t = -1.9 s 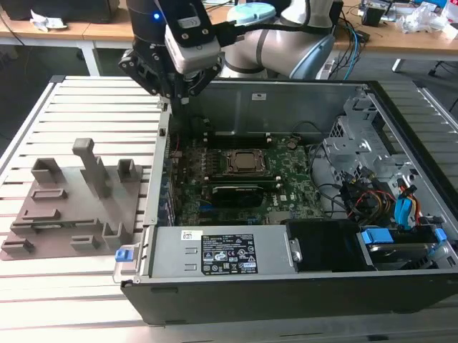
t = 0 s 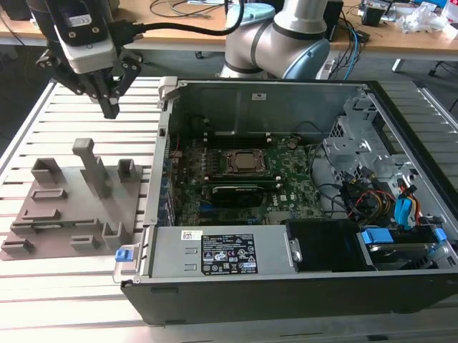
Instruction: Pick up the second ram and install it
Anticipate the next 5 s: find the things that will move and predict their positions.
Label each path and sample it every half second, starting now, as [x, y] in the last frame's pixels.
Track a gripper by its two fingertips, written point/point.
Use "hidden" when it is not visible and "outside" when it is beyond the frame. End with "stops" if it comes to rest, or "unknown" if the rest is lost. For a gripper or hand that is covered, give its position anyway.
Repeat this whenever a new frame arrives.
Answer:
black two-finger robot gripper: [108, 117]/[113, 116] [92, 117]/[97, 117] [76, 118]/[81, 117] [59, 118]/[65, 117] [39, 118]/[44, 117] [23, 120]/[29, 119] [10, 121]/[15, 120] [0, 122]/[4, 121] outside [2, 136]/[6, 135] [4, 140]/[9, 139]

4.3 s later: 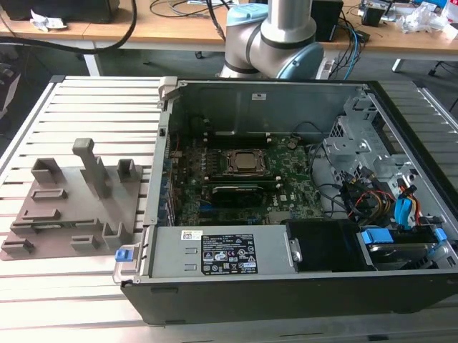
black two-finger robot gripper: [0, 131]/[4, 131] [4, 140]/[9, 139] stops

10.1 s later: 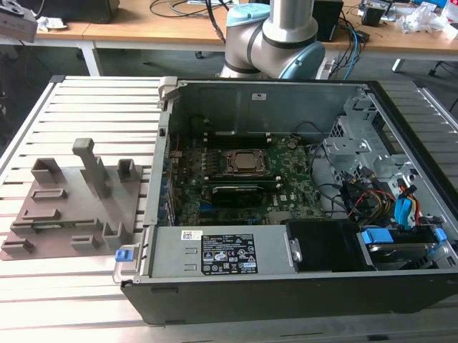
black two-finger robot gripper: [6, 140]/[9, 136] [4, 146]/[11, 136] [4, 152]/[13, 139] [8, 158]/[16, 145] [12, 164]/[20, 150] [15, 169]/[23, 156] [17, 172]/[24, 159] [19, 175]/[26, 162] [21, 178]/[28, 165] [23, 180]/[29, 167] [24, 182]/[31, 169]

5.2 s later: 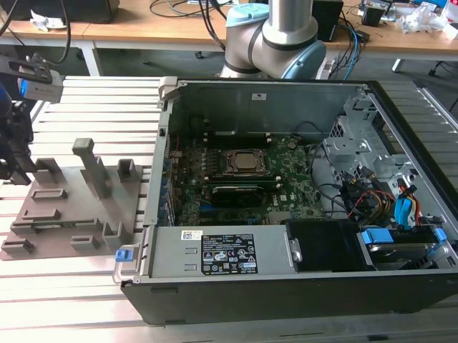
black two-finger robot gripper: [25, 183]/[32, 170] [27, 185]/[33, 172] [28, 187]/[34, 174] [29, 189]/[36, 176] [31, 191]/[37, 179] [32, 193]/[39, 180] [33, 195]/[39, 182] [34, 196]/[41, 183] [36, 198]/[42, 185] [38, 201]/[44, 188] [39, 202]/[45, 189]

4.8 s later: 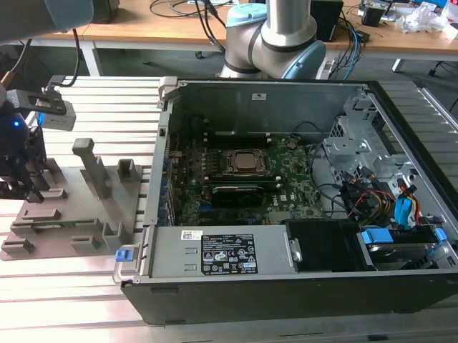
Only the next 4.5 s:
black two-finger robot gripper: [38, 201]/[44, 188] [40, 204]/[46, 191] [42, 206]/[48, 194] [44, 208]/[49, 196] [44, 215]/[50, 203] [47, 222]/[53, 209] [53, 228]/[59, 215] [55, 231]/[60, 218] [56, 230]/[60, 221] [57, 227]/[59, 224]

